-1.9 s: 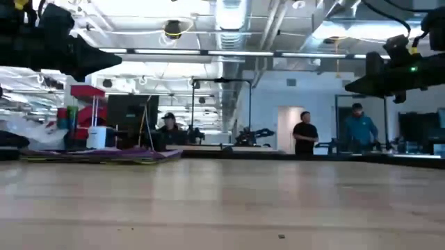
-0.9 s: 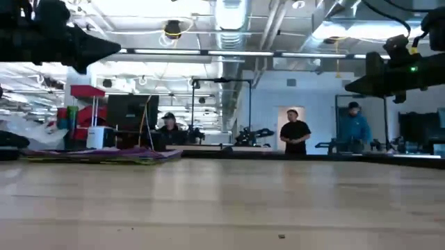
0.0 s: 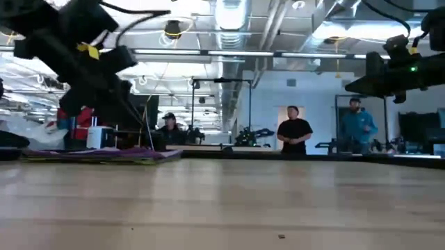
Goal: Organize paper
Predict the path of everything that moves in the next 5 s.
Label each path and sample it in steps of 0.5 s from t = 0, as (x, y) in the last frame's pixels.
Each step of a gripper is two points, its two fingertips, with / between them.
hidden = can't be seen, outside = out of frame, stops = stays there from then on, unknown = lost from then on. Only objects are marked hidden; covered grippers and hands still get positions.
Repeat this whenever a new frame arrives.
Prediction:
purple paper sheet: (103, 151) (103, 152) (105, 151) (113, 149) (194, 144) (283, 148) (303, 155) (305, 162) stops
robot's left gripper: (141, 127)/(138, 129) (135, 151)/(130, 158) (137, 144)/(133, 148) (137, 143)/(137, 143) (217, 105)/(217, 105) (308, 120)/(308, 120) (347, 102)/(349, 102) (329, 119)/(330, 120) (329, 72)/(329, 72) (277, 51)/(277, 51) (191, 75)/(191, 75)
robot's right gripper: (347, 88)/(347, 88) (347, 88)/(347, 88) (347, 88)/(347, 88) (347, 88)/(347, 88) (347, 88)/(347, 88) (347, 87)/(347, 87) (346, 87)/(346, 87) (343, 84)/(343, 84) (337, 69)/(337, 69) (326, 83)/(326, 83) (316, 112)/(316, 112)

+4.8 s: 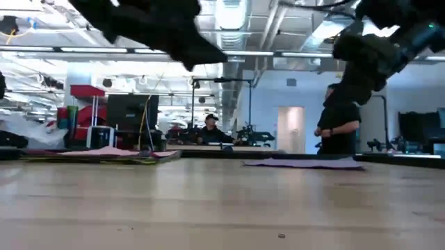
pink paper sheet: (108, 153) (108, 153) (108, 153) (108, 153) (108, 153) (108, 153) (108, 153) (104, 137) (98, 112) (99, 114) (113, 157)
robot's left gripper: (226, 59)/(226, 59) (150, 122)/(150, 122) (140, 142)/(136, 145) (139, 142)/(133, 146) (134, 146)/(128, 150) (134, 148)/(129, 152) (134, 158)/(128, 163) (125, 143)/(125, 143) (89, 52)/(89, 52) outside (124, 123)/(123, 123)
robot's right gripper: (324, 106)/(324, 106) (300, 120)/(300, 120) (294, 121)/(294, 121) stops

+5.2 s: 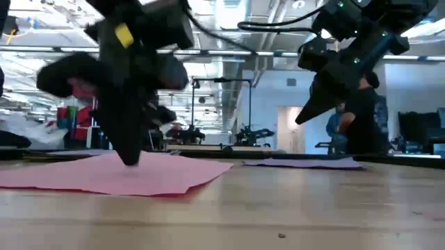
purple paper sheet: (306, 163) (306, 163) (306, 163) (307, 163) (316, 163) (320, 163) (326, 163) (341, 164) (343, 164) (345, 164) (352, 164)
pink paper sheet: (118, 174) (143, 184) stops
robot's left gripper: (127, 166)/(127, 166) (163, 145)/(163, 145) (228, 115)/(228, 115) (233, 133)/(233, 133) (237, 131)/(237, 131) (248, 126)/(248, 126) (231, 148)/(231, 148) stops
robot's right gripper: (296, 123)/(296, 123) (313, 141)/(313, 141) (330, 151)/(330, 151) (348, 166)/(348, 166) (355, 166)/(355, 166) (321, 151)/(321, 151) (329, 174)/(329, 174) (353, 166)/(353, 166) (340, 159)/(340, 159) (338, 169)/(338, 169) (356, 168)/(356, 168)

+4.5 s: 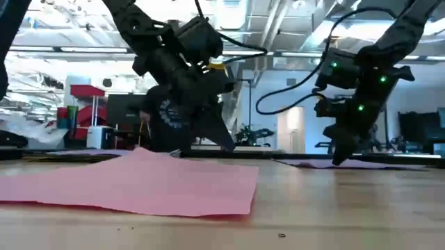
purple paper sheet: (345, 164) (352, 164) (358, 163) (365, 163) stops
pink paper sheet: (143, 184) (143, 184) (143, 184) (143, 184) (184, 191) (210, 194) (270, 203) (293, 204) (302, 204) (329, 200) (345, 199)
robot's left gripper: (230, 150)/(230, 150) (230, 150)/(230, 150) (232, 147)/(232, 147) (187, 148)/(187, 148) (214, 174)/(214, 174) (229, 102)/(229, 102) (212, 111)/(212, 111) (208, 118)/(208, 118) (227, 86)/(227, 86) (227, 86)/(227, 86) (234, 74)/(234, 74)
robot's right gripper: (338, 169)/(338, 169) (356, 168)/(356, 168) (349, 160)/(349, 160) (320, 133)/(320, 133) (298, 124)/(298, 124) (284, 149)/(284, 149) (325, 181)/(325, 181) (361, 113)/(361, 113) (318, 159)/(318, 159) (437, 167)/(437, 167) (313, 108)/(313, 108)

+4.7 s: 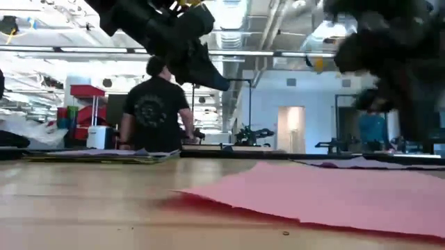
pink paper sheet: (344, 197) (345, 200) (347, 203) (354, 204) (387, 199) (421, 193) (421, 186) (414, 179) (410, 178) stops
robot's left gripper: (226, 89)/(226, 89) (230, 67)/(230, 67) (190, 75)/(190, 75) (185, 66)/(185, 66) (183, 64)/(183, 64) (179, 76)/(179, 76) (178, 77)/(178, 77) (178, 77)/(178, 77) (159, 103)/(159, 103) (139, 125)/(138, 126) (143, 152)/(142, 157)
robot's right gripper: (420, 135)/(420, 135) (294, 134)/(294, 134) (277, 150)/(277, 150) (377, 210)/(377, 210) outside outside outside outside outside outside outside

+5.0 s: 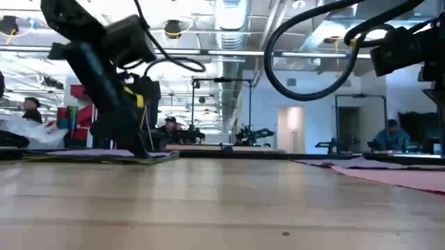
purple paper sheet: (103, 153) (108, 149) (111, 146) (110, 148) (118, 147) (171, 143) (208, 140) (216, 134) (215, 129) (217, 125) (242, 110)
robot's left gripper: (143, 152)/(142, 157) (143, 146)/(143, 146) (142, 137)/(142, 137) (136, 140)/(134, 142) (140, 139)/(140, 139) (180, 118)/(180, 118) (219, 125)/(219, 125) (221, 63)/(221, 63) (216, 71)/(216, 71) (216, 70)/(216, 70) (190, 32)/(190, 32)
robot's right gripper: outside outside outside outside outside outside (399, 146)/(399, 146) (277, 112)/(278, 107) (238, 90)/(240, 86) (230, 101)/(231, 99) (231, 85)/(231, 85)

